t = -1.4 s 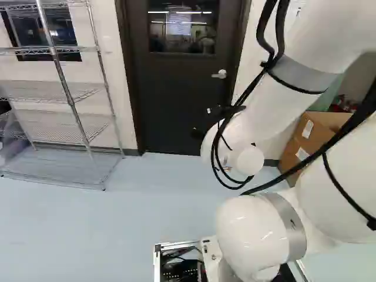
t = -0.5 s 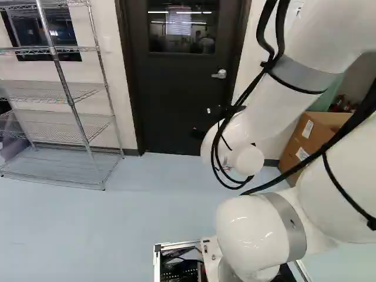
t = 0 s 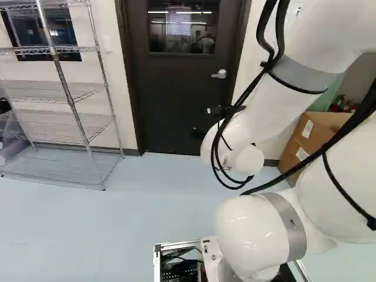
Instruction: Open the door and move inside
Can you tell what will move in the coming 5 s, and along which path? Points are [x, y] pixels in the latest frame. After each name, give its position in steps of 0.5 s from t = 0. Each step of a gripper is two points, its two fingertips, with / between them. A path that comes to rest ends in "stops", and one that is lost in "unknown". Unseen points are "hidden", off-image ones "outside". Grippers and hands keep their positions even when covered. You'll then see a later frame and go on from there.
dark door with window: [182, 74] [182, 74] [183, 75] [183, 76] [184, 78] [179, 80] [166, 84] [150, 89] [150, 92] stops

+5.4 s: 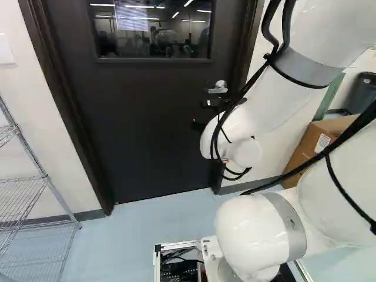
robot's right gripper: [194, 120]/[220, 119] [194, 110]/[219, 110] [193, 101]/[218, 101] [193, 91]/[218, 91] [192, 83]/[217, 83] [191, 78]/[216, 78] [191, 79]/[214, 79] [190, 85]/[213, 85] [190, 92]/[212, 92] [191, 101]/[215, 100] [191, 105]/[214, 104]

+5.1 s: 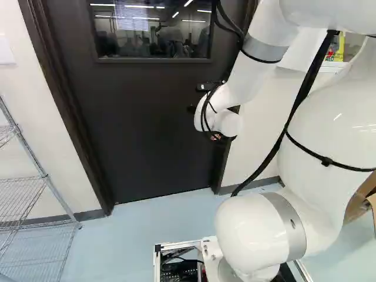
robot's right gripper: [191, 105]/[214, 104] [191, 104]/[214, 103] [192, 98]/[215, 97] [192, 91]/[216, 91] [192, 82]/[216, 82] [193, 77]/[216, 77] [192, 82]/[215, 83] [193, 89]/[216, 89] [197, 96]/[219, 96] [196, 101]/[218, 101] [196, 99]/[217, 99]

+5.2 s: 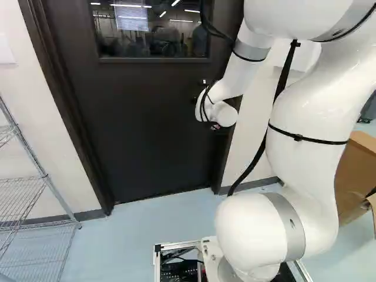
dark door with window: [152, 93] [152, 93] [149, 92] [146, 91] [143, 90] [141, 89] stops
robot's right gripper: [195, 97]/[216, 97] [191, 94]/[212, 94] [187, 92]/[207, 92] [185, 90]/[204, 89] [184, 88]/[203, 87] [183, 86]/[201, 86] [183, 87]/[201, 87] [181, 89]/[200, 89] [176, 92]/[196, 90] [171, 92]/[190, 90] [170, 93]/[189, 90]

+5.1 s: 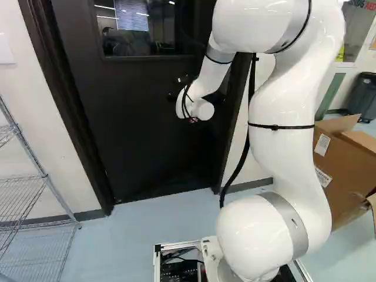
dark door with window: [140, 89] [140, 89] [140, 89] [140, 89] [140, 89] [140, 89] [139, 89] [128, 94] [114, 100] [99, 106] [95, 111]
robot's right gripper: [170, 93]/[189, 91] [170, 96]/[191, 93] [170, 99]/[192, 96] [173, 102]/[196, 99] [181, 105]/[205, 102] [183, 106]/[207, 104] stops

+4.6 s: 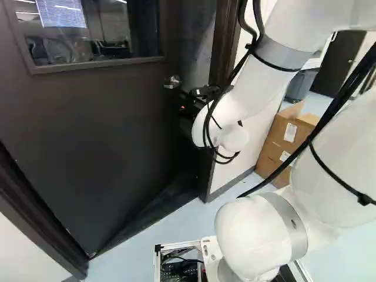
dark door with window: [97, 107] [95, 112] [98, 114] [104, 115] [107, 116] [107, 115] [108, 115] [108, 115] [108, 115] [107, 115] [103, 114]
robot's right gripper: [183, 106]/[207, 104] [183, 106]/[207, 104] [183, 106]/[207, 104] [183, 106]/[207, 104] [183, 106]/[207, 104] [183, 106]/[207, 103] [183, 105]/[207, 103] [182, 102]/[206, 101] [178, 100]/[201, 99] [172, 98]/[194, 98] [164, 97]/[186, 97]

